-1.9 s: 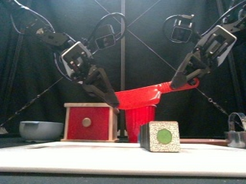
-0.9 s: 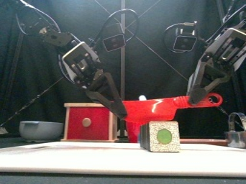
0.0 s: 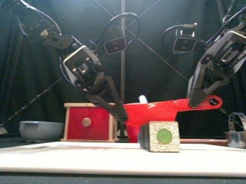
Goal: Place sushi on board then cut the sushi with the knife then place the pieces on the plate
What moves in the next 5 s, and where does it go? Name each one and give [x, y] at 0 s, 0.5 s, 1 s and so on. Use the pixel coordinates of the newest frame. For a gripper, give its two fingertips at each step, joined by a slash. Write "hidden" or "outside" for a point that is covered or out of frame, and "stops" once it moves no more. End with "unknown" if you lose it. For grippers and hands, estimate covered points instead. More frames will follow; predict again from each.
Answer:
red plastic knife: [168, 111] [166, 114] [171, 129] [166, 131] [163, 130] [161, 113] [164, 107] [166, 112] [167, 120] [167, 130] [168, 133]
robot's left gripper: [115, 119]/[113, 118] [114, 122]/[112, 121] [113, 132]/[111, 132] [113, 136]/[111, 136] [113, 136]/[112, 136] [112, 117]/[110, 117] [110, 115]/[108, 114] [109, 116]/[107, 114] [108, 119]/[106, 117] [104, 137]/[101, 137] [105, 138]/[102, 138]
robot's right gripper: [183, 101]/[182, 102] [182, 102]/[181, 103] [187, 123]/[186, 124] [181, 125]/[180, 125] [177, 123]/[177, 124] [174, 100]/[173, 101] [185, 94]/[184, 96] [190, 99]/[189, 101] [191, 104]/[190, 106] [195, 123]/[193, 124] [194, 128]/[193, 129]

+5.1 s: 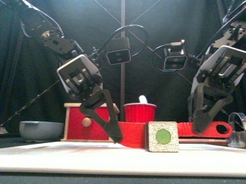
red plastic knife: [169, 133] [167, 134] [166, 128] [167, 107] [171, 106] [172, 109] [172, 109] [172, 112] [173, 119] [173, 131] [176, 127]
robot's left gripper: [105, 138]/[102, 138] [106, 138]/[104, 138] [107, 138]/[105, 138] [112, 111]/[109, 109] [110, 112]/[106, 110] [110, 115]/[106, 114] [110, 115]/[107, 113] [109, 117]/[106, 115] [107, 126]/[104, 125] [105, 136]/[102, 135] [101, 136]/[97, 135]
robot's right gripper: [192, 128]/[191, 129] [188, 128]/[187, 129] [184, 125]/[183, 126] [183, 95]/[181, 96] [191, 97]/[190, 99] [192, 100]/[190, 102] [191, 100]/[190, 101] [192, 102]/[190, 104] [193, 108]/[192, 110] [199, 121]/[197, 122] [204, 115]/[202, 117]

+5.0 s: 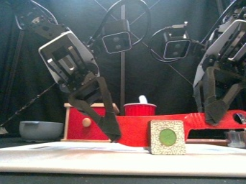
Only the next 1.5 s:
red plastic knife: [176, 127] [178, 111] [186, 91] [196, 87]
robot's left gripper: [101, 136]/[97, 135] [107, 120]/[103, 117] [115, 104]/[109, 96] [116, 96]/[109, 87]
robot's right gripper: [204, 115]/[202, 117] [198, 96]/[197, 98] [205, 85]/[203, 87] [231, 84]/[229, 86]

